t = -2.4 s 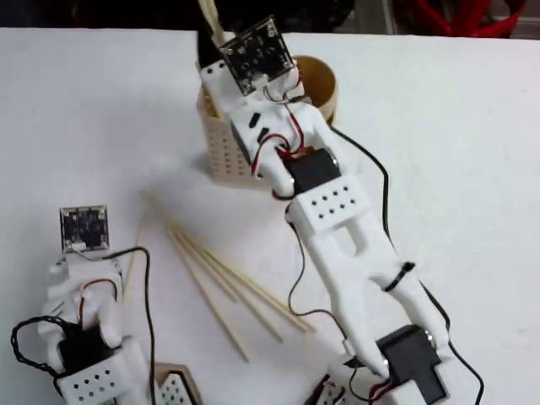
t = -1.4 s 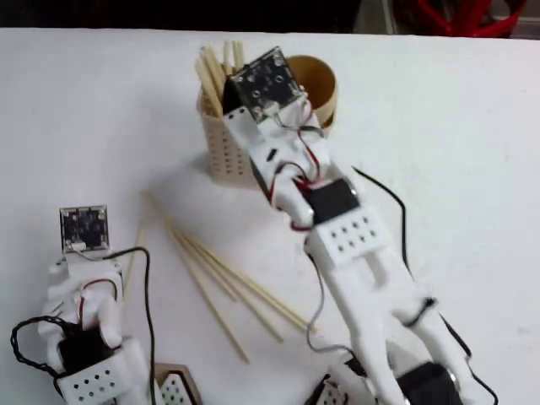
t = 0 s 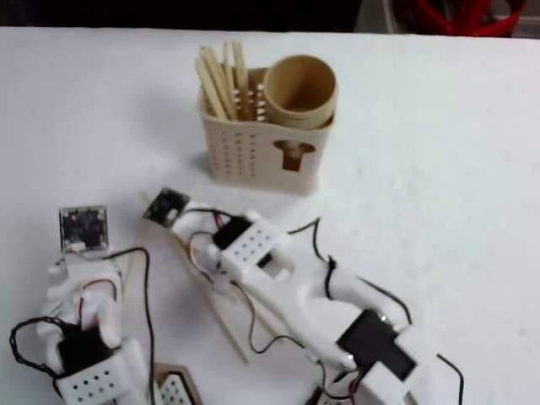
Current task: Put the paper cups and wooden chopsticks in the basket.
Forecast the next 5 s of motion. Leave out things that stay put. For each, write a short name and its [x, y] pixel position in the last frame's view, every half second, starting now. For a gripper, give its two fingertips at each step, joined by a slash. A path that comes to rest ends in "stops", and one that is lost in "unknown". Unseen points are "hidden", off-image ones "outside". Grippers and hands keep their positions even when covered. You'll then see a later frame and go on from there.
wooden chopstick: [229, 284] [229, 284] hidden hidden hidden [248, 230] [238, 163] [229, 96] [224, 56] hidden [253, 106]
wooden chopstick: [190, 246] [190, 246] [190, 246] [193, 249] [197, 252] [199, 253] [200, 251] stops
wooden chopstick: [246, 283] [246, 283] hidden hidden hidden [266, 282] stops
right gripper: [202, 268]/[218, 251] [205, 278]/[220, 262] [208, 274]/[214, 267] [214, 259]/[220, 252] [219, 244]/[226, 237] [221, 208]/[228, 202] [217, 142]/[226, 136] [213, 76]/[223, 71] [217, 52]/[233, 45] [245, 110]/[269, 100] [291, 195]/[313, 186]

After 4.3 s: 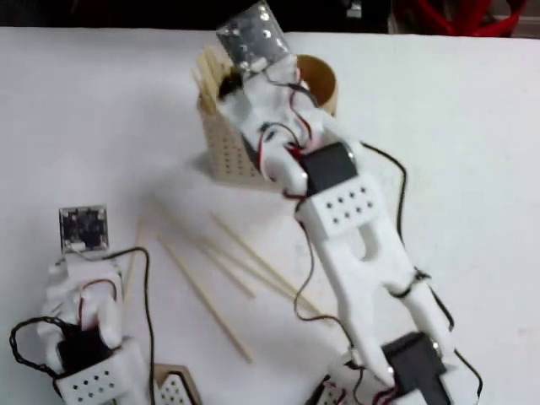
wooden chopstick: [129, 279] [129, 279] [129, 279] [129, 279] [127, 273] [111, 234] [119, 134] [154, 70] [211, 66] [232, 76] [236, 103]
left gripper: [105, 256]/[98, 256] [103, 260]/[94, 259] [108, 267]/[94, 264] [140, 285]/[110, 274] [141, 280]/[119, 272] [115, 237]/[107, 235] [125, 146]/[115, 145] [159, 70]/[149, 70] [211, 20]/[202, 22] [243, 44]/[217, 41] [229, 84]/[199, 80]
right gripper: [227, 76]/[251, 65] [272, 161]/[295, 152] [309, 230]/[331, 222] [311, 233]/[332, 225] stops

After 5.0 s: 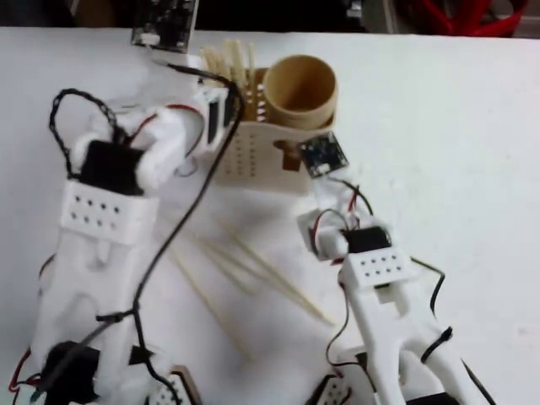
wooden chopstick: [206, 298] [206, 298] [206, 298] [206, 298] [200, 298] [185, 297] [172, 285] [163, 256] [168, 209] [184, 148] [200, 88]
left gripper: [229, 84]/[199, 80] [204, 173]/[172, 171] [191, 237]/[158, 236] [198, 252]/[165, 251] [198, 252]/[169, 251] [187, 253]/[170, 252] [176, 242]/[168, 241] [167, 213]/[158, 212] [171, 165]/[162, 164] [184, 104]/[176, 103] [198, 43]/[189, 42]

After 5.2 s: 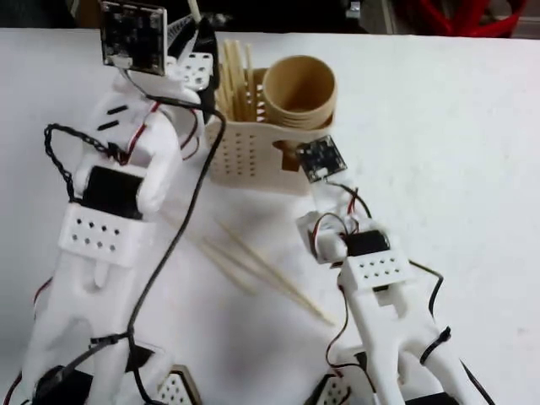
wooden chopstick: [206, 64] [216, 99] [224, 127] stops
wooden chopstick: [202, 247] [202, 247] [202, 247] [202, 247] [202, 247] [197, 246] [156, 249] [145, 209] [151, 111] [189, 61] [215, 70]
left gripper: [203, 19]/[194, 18] [190, 72]/[167, 70] [178, 128]/[146, 126] [175, 196]/[148, 194] [177, 220]/[153, 218] [176, 219]/[165, 219] [161, 202]/[153, 201] [148, 151]/[138, 150] [148, 53]/[138, 53] [185, 0]/[175, 0] [220, 2]/[204, 0]

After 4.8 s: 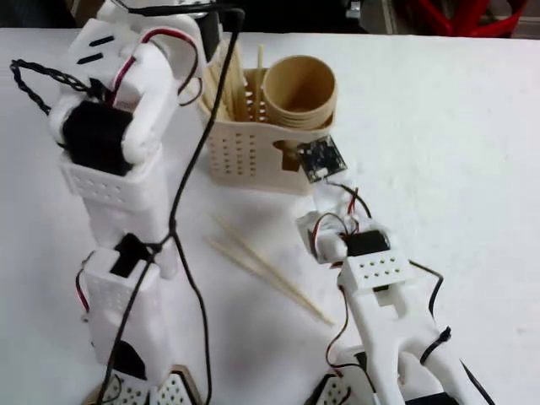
wooden chopstick: [207, 55] [227, 92] [231, 101] stops
wooden chopstick: [267, 281] [267, 281] [267, 281] [267, 281] [267, 281] [267, 281] [267, 281] hidden hidden [254, 285] [258, 279]
wooden chopstick: [273, 271] [273, 271] [273, 271] [273, 271] [273, 271] [273, 271] [273, 271] hidden hidden [260, 280] hidden
left gripper: [206, 0]/[196, 0] [241, 4]/[217, 0] [195, 37]/[171, 35] [129, 77]/[109, 79] [80, 124]/[65, 129] [103, 200]/[92, 202] [113, 229]/[105, 229] [116, 235]/[108, 235] stops
right gripper: [312, 237]/[332, 229] [312, 237]/[332, 229] [312, 238]/[332, 229] [312, 238]/[332, 230] [312, 239]/[332, 230] [312, 239]/[332, 230] [276, 256]/[293, 243] [250, 266]/[266, 249] [237, 269]/[253, 250] [234, 265]/[245, 253] [235, 256]/[242, 249]

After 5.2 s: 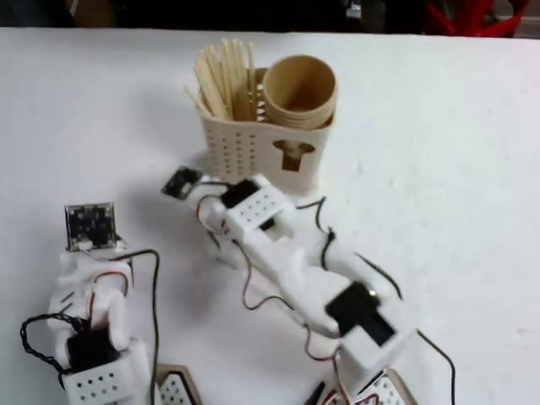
wooden chopstick: [260, 275] hidden [240, 83] [230, 56] hidden hidden hidden hidden [246, 105] stops
wooden chopstick: hidden hidden [239, 76] [232, 52] hidden hidden hidden hidden [250, 105] stops
left gripper: [116, 235]/[108, 235] [116, 235]/[108, 235] [116, 235]/[108, 235] [116, 235]/[108, 235] [116, 235]/[108, 235] [116, 235]/[108, 235] [131, 237]/[123, 237] [147, 239]/[139, 238] [162, 241]/[154, 240] [162, 257]/[155, 256] [163, 270]/[155, 268]
right gripper: [235, 251]/[242, 245] [243, 214]/[250, 207] [231, 116]/[241, 110] [202, 21]/[215, 16] [216, 19]/[229, 13] [230, 38]/[256, 30] [260, 99]/[282, 92] [289, 161]/[308, 153] [319, 222]/[334, 214] [328, 238]/[340, 232] [335, 251]/[345, 246]

